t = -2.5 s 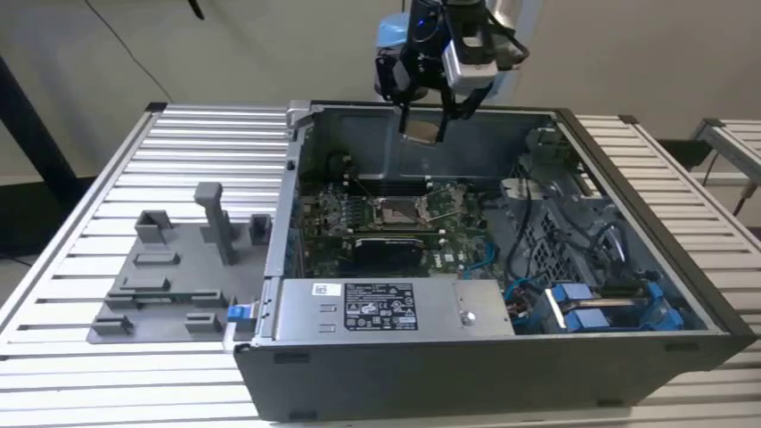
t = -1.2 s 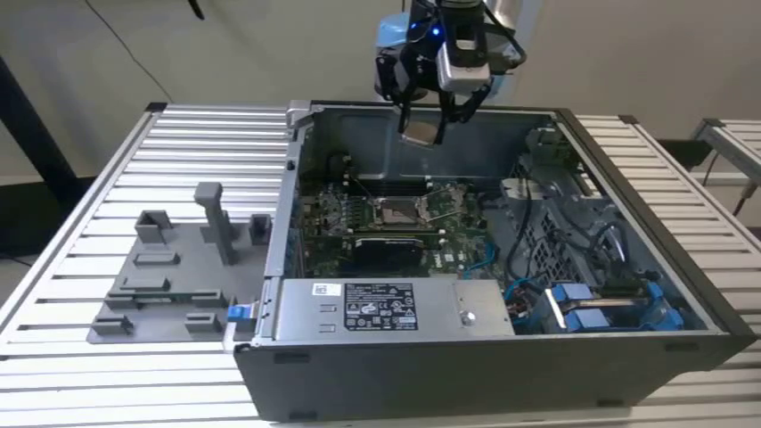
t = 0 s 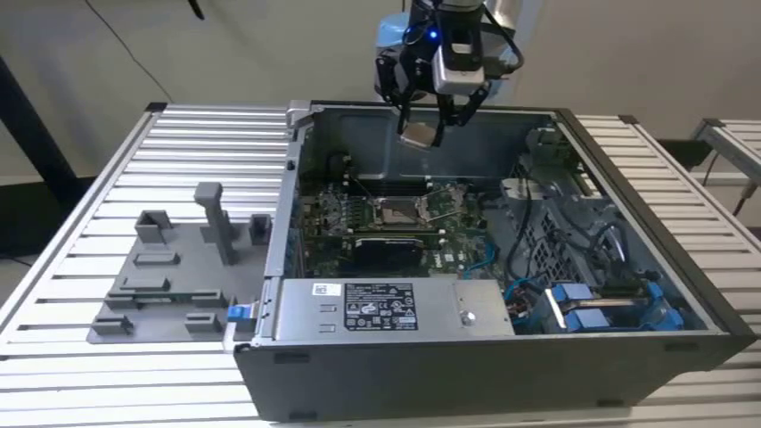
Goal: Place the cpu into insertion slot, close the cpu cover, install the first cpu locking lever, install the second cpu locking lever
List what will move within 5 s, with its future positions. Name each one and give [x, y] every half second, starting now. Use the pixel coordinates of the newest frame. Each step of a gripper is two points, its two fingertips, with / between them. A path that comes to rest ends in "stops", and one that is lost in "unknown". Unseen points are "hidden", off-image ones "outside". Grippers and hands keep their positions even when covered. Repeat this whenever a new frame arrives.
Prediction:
gripper: [435, 143]/[404, 133] [435, 143]/[405, 133] [435, 145]/[405, 133] [433, 147]/[405, 134] [432, 149]/[405, 134] [430, 149]/[404, 134] [428, 150]/[404, 134] stops

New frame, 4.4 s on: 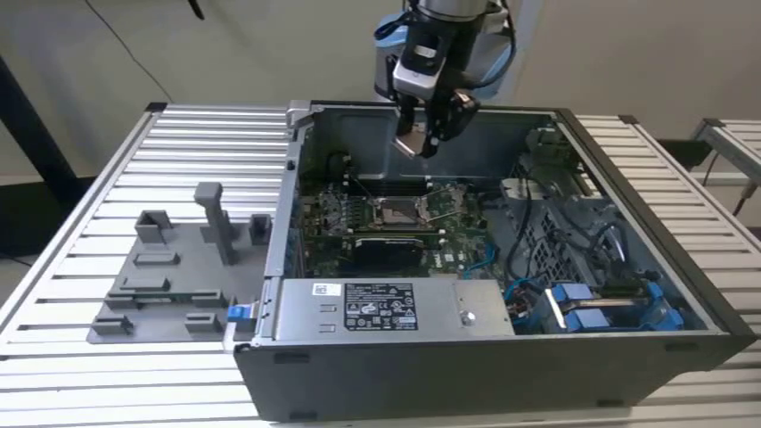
square cpu chip: [414, 143] [414, 144] [415, 145] [415, 146] [415, 148] [415, 149] [415, 151] [415, 152] stops
gripper: [427, 154]/[405, 137] [427, 156]/[406, 138] [427, 157]/[406, 139] [427, 158]/[408, 140] [427, 160]/[409, 142] [427, 162]/[410, 143] [426, 164]/[411, 145] [425, 166]/[411, 147] [425, 168]/[412, 148] stops

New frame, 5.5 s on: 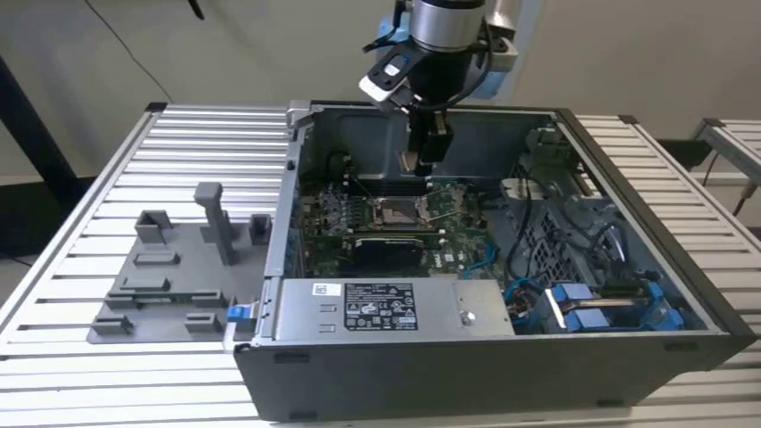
square cpu chip: [417, 159] [417, 161] [417, 162] [417, 162] [416, 162] [415, 163] [413, 164] [411, 167] [408, 170] [406, 174] [405, 177]
gripper: [422, 174]/[415, 154] [421, 176]/[416, 156] [421, 176]/[416, 156] [421, 176]/[416, 156] [421, 175]/[416, 155] [420, 176]/[415, 156] [417, 177]/[412, 158] [412, 180]/[408, 161] [409, 184]/[405, 165] [407, 188]/[403, 168] [406, 191]/[402, 172]

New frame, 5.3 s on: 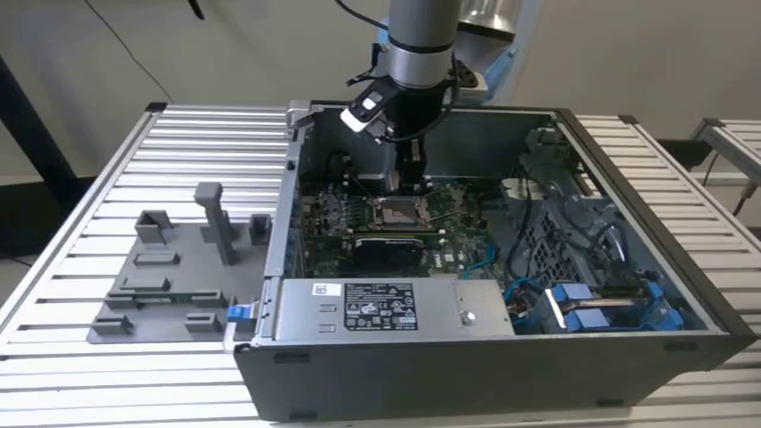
square cpu chip: [404, 180] [403, 183] [403, 186] [402, 189] [401, 196] [401, 198] [401, 200] stops
gripper: [405, 194]/[401, 174] [405, 197]/[401, 177] [404, 200]/[401, 181] [404, 205]/[400, 185] [403, 209]/[400, 189] [403, 212]/[399, 192] [403, 213]/[399, 194] stops

